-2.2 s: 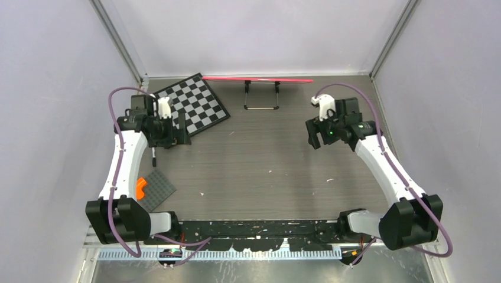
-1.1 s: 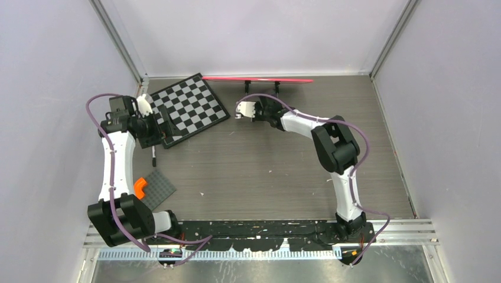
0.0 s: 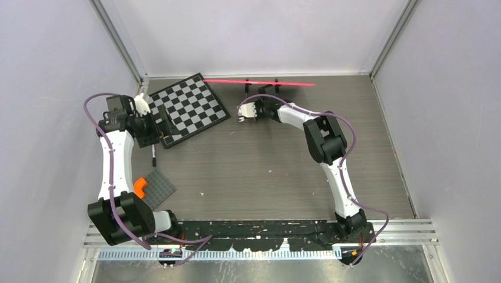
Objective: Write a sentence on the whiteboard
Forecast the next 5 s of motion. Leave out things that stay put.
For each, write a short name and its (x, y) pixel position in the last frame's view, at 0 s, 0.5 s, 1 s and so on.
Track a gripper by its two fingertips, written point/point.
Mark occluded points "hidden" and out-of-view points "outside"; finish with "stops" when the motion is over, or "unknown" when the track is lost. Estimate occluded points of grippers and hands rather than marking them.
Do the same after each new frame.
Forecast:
red-framed whiteboard: (260, 83) (264, 88) (276, 105) (285, 119) (288, 124) (287, 124) (286, 124) (285, 128) (288, 135) stops
robot's left gripper: (159, 141)/(179, 132) (159, 140)/(179, 131) (163, 136)/(181, 128) (175, 121)/(190, 115) (211, 101)/(222, 98) (245, 101)/(252, 100) (263, 114)/(267, 114) (259, 126)/(260, 126) (258, 145)/(259, 146) (255, 117)/(259, 124) (256, 119)/(257, 128)
robot's right gripper: (262, 108)/(262, 108) (267, 114)/(267, 114) (279, 128)/(279, 128) (288, 143)/(287, 140) (284, 138)/(284, 132) (295, 132)/(297, 127) (320, 154)/(325, 148) (341, 143)/(350, 142) (352, 145)/(361, 148) (347, 143)/(355, 146) (346, 143)/(352, 146)

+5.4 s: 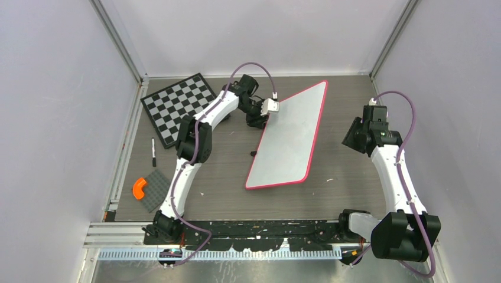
red-framed whiteboard: (289, 138) (292, 133) (296, 128) (292, 116) (285, 104) (287, 102) (287, 101) (287, 101) (287, 101) (286, 101) (272, 114)
robot's left gripper: (264, 121)/(263, 128) (264, 127)/(264, 128) (254, 131)/(255, 132) (243, 133)/(245, 134) (250, 138)/(252, 138) (256, 139)/(266, 140) (246, 137)/(268, 142) (177, 117)/(201, 111) (147, 122)/(171, 112) (146, 123)/(169, 113) (140, 128)/(162, 116)
robot's right gripper: (345, 143)/(352, 146) (346, 142)/(353, 145) (357, 130)/(363, 134) (374, 119)/(384, 127) (371, 128)/(381, 137) (353, 139)/(367, 147) (321, 148)/(332, 149) (297, 142)/(304, 143) (290, 140)/(297, 141) (293, 143)/(296, 143) (287, 154)/(289, 153)

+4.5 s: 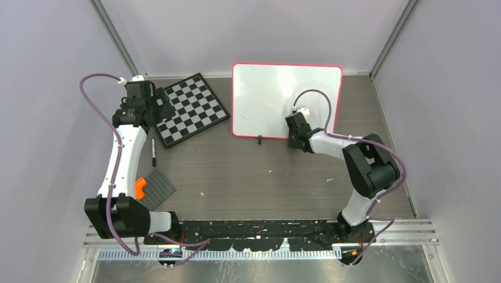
red-framed whiteboard: (287, 101) (273, 113) (257, 127) stops
white marker pen: (153, 152) (153, 152) (153, 152) (153, 152) (153, 151) (152, 137) (150, 123) (176, 115) (217, 124) (235, 130) (237, 132)
black marker cap: (154, 162) (154, 162) (154, 162) (154, 162) (154, 162) (153, 149) (152, 135) (176, 128) (212, 135) (230, 140) (232, 143)
robot's left gripper: (146, 123)/(169, 113) (140, 128)/(163, 116) (138, 134)/(160, 122) (139, 148)/(156, 139) (148, 163)/(159, 159) (153, 163)/(154, 163) (155, 144)/(155, 143) (197, 119)/(198, 119) (227, 139)/(228, 139) (230, 142)/(230, 143) (233, 146)/(233, 147)
robot's right gripper: (293, 143)/(295, 143) (287, 154)/(289, 153) (279, 164)/(281, 163) (278, 167)/(288, 164) (271, 162)/(287, 158) (258, 103)/(275, 105) (252, 79)/(265, 89) (238, 97)/(251, 102) (233, 109)/(239, 110) (235, 115)/(236, 116) (238, 120)/(239, 120)

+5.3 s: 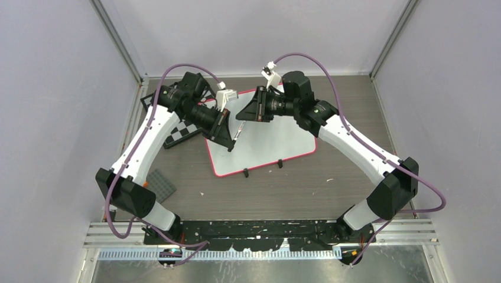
white marker pen: (238, 133) (239, 133) (240, 133) (245, 125) (251, 116) (244, 113) (245, 122) (246, 133) stops
black marker cap: (233, 144) (233, 144) (234, 144) (238, 135) (242, 125) (236, 121) (244, 125) (255, 131) hidden hidden hidden
robot's left gripper: (232, 145)/(233, 146) (233, 145)/(233, 145) (234, 144)/(234, 145) (220, 127)/(234, 127) (219, 124)/(231, 132) (237, 122)/(242, 127) (230, 132)/(231, 133) (228, 142)/(228, 144) (238, 143)/(238, 145) (241, 143)/(241, 145) (244, 141)/(245, 143)
robot's right gripper: (237, 119)/(238, 119) (236, 117)/(238, 118) (239, 118)/(240, 118) (247, 119)/(248, 119) (257, 98)/(259, 99) (248, 99)/(249, 99) (248, 104)/(259, 108) (255, 122)/(265, 125) (249, 138)/(254, 139) (249, 137)/(252, 138) (249, 135)/(251, 136)

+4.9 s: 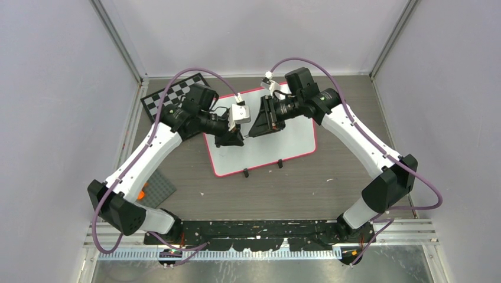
white marker pen: (247, 137) (252, 133) (265, 125) (268, 130) (265, 141) (256, 151) (252, 151) (259, 146) (272, 139) (280, 132) (287, 131)
black marker cap: hidden hidden (255, 128) (258, 132) (255, 143) (246, 153) (242, 154) hidden hidden hidden (174, 174)
robot's left gripper: (244, 141)/(244, 143) (245, 139)/(246, 144) (220, 120)/(233, 137) (210, 130)/(228, 142) (218, 142)/(231, 157) (233, 150)/(240, 162) (244, 153)/(245, 157) (233, 158)/(233, 160) (188, 153)/(189, 154) (172, 174)/(174, 175) (173, 173)/(177, 177)
robot's right gripper: (249, 135)/(251, 136) (249, 134)/(250, 134) (264, 125)/(266, 125) (287, 120)/(289, 121) (265, 145)/(267, 144) (258, 146)/(259, 145) (253, 149)/(254, 148) (261, 145)/(262, 145) (277, 135)/(278, 135) (283, 131)/(284, 131) (289, 130)/(290, 130)

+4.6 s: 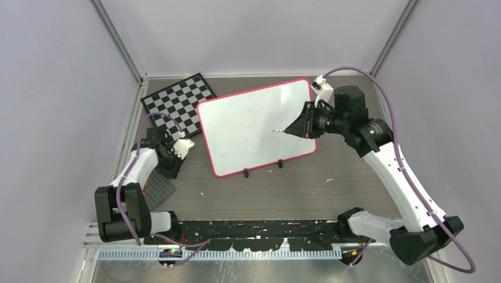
white marker pen: (285, 131) (287, 131) (293, 128) (299, 125) (304, 122) (305, 121) (304, 119) (273, 112) (252, 112) (235, 119) (225, 117)
robot's left gripper: (174, 175)/(175, 176) (173, 170)/(179, 175) (182, 141)/(193, 148) (225, 161)/(226, 170) (238, 180)/(238, 185) (248, 179)/(247, 184) (257, 167)/(257, 180) (210, 106)/(219, 113) (198, 114)/(204, 113) (200, 119)/(204, 117) (201, 113)/(204, 112)
robot's right gripper: (287, 130)/(288, 130) (289, 131)/(290, 130) (291, 133)/(293, 133) (298, 126)/(299, 126) (307, 120)/(309, 121) (310, 119)/(311, 120) (306, 118)/(307, 118) (279, 106)/(281, 105) (253, 110)/(254, 109) (235, 119)/(237, 117) (227, 119)/(228, 117)

